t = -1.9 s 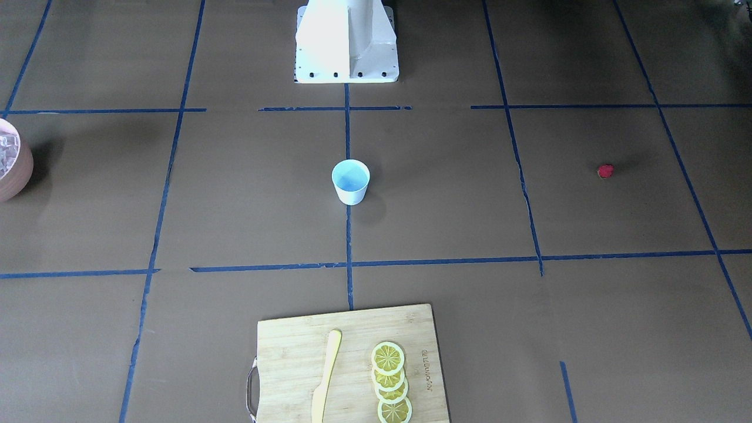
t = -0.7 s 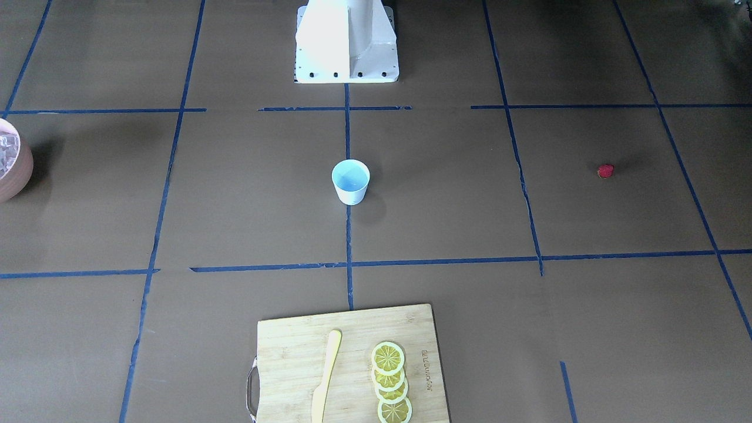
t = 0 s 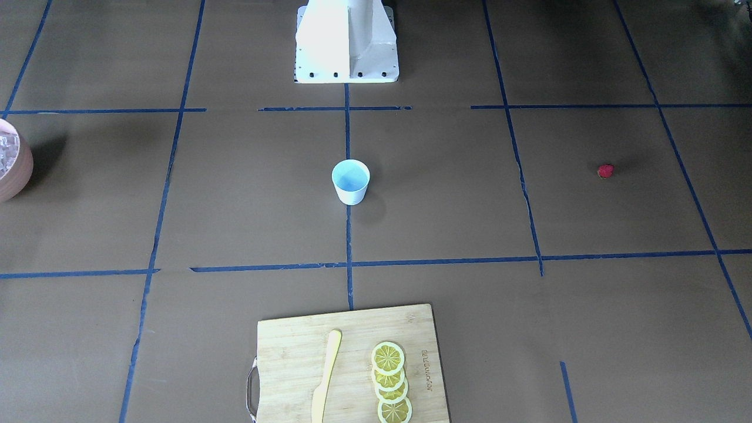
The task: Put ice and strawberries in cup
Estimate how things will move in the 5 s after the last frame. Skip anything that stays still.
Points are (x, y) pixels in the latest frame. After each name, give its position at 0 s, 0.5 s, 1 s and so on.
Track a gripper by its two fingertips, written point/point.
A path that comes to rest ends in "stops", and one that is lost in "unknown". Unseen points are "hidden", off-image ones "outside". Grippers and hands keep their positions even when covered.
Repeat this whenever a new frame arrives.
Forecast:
clear ice cube: hidden hidden hidden hidden hidden hidden hidden hidden hidden (274, 166) (336, 173)
left gripper: outside outside outside outside outside outside outside outside outside (280, 172)/(276, 163) (341, 179)/(342, 169)

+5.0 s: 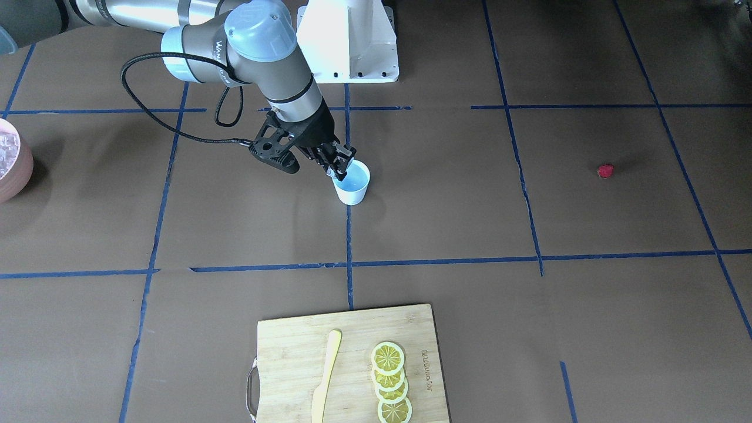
left gripper: (341, 179)/(342, 169) (352, 178)/(355, 168) (280, 171)/(270, 162) (197, 163)/(174, 155) (89, 147)/(54, 143) outside outside outside outside outside outside

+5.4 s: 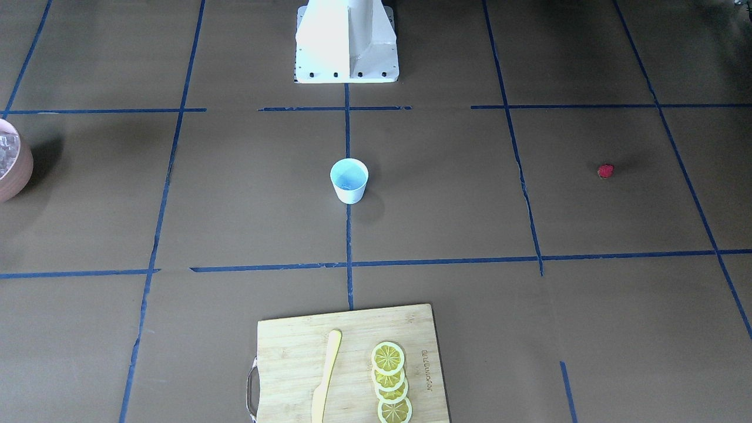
left gripper: outside outside outside outside outside (249, 140)/(239, 142) (289, 147)/(272, 148) (329, 155)/(306, 154) (342, 161)/(311, 159) (257, 162)/(215, 161) (173, 163)/(119, 164)

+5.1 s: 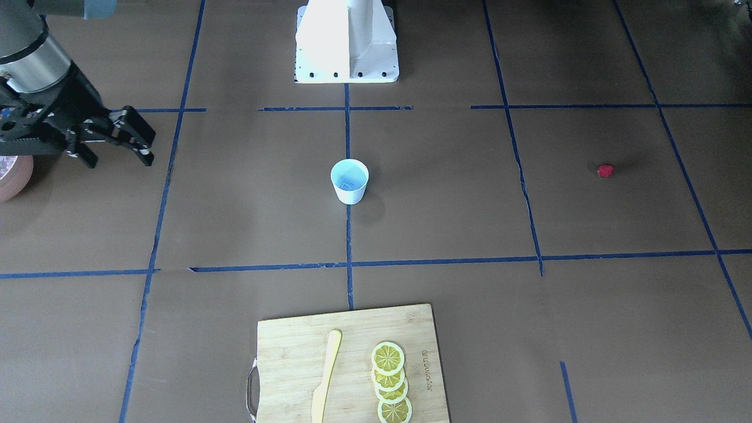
left gripper: (149, 163)/(93, 165) (80, 176)/(16, 180) outside outside outside outside outside outside outside outside outside

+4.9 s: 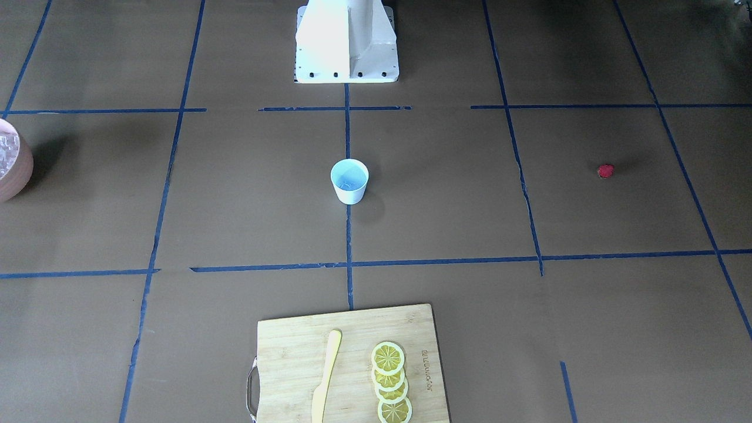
clear ice cube: hidden hidden (230, 151) (294, 159) (350, 168) (349, 186) stops
red strawberry: (605, 170) (605, 170) (605, 170) (605, 170) (605, 170) (605, 170) (605, 170) (605, 170) (605, 170) (605, 170) (536, 168)
left gripper: outside outside (229, 158)/(230, 147) (295, 165)/(291, 158) (355, 172)/(344, 167) (347, 173)/(315, 165) (276, 174)/(234, 166) (127, 179)/(85, 174) (89, 181)/(47, 178) (83, 182)/(40, 179) (75, 181)/(31, 179)
right gripper: outside outside outside outside (736, 109)/(751, 111) (702, 119)/(737, 122) (644, 141)/(687, 143) (602, 163)/(641, 165) (595, 170)/(624, 172) (598, 173)/(615, 175) (529, 171)/(544, 173)

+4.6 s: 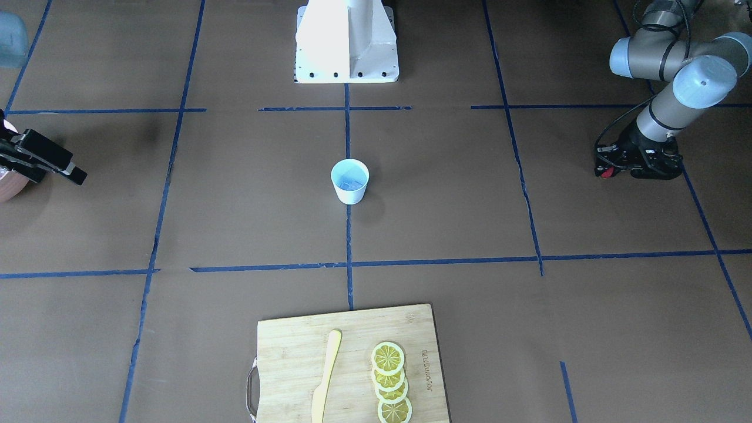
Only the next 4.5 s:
red strawberry: (605, 170) (522, 168) (439, 165) (356, 162) (350, 170) (349, 178) stops
left gripper: (82, 182)/(39, 180) (73, 181)/(29, 179) (64, 179)/(20, 177) (55, 177)/(10, 176) (53, 177)/(8, 176) (51, 177)/(6, 176) outside outside outside outside
right gripper: (598, 174)/(613, 175) (515, 171)/(530, 172) (432, 168)/(447, 170) (349, 165)/(364, 167) (341, 163)/(365, 167) (338, 162)/(370, 167) (464, 161)/(495, 165) (640, 159)/(665, 162) (727, 159)/(751, 161) outside

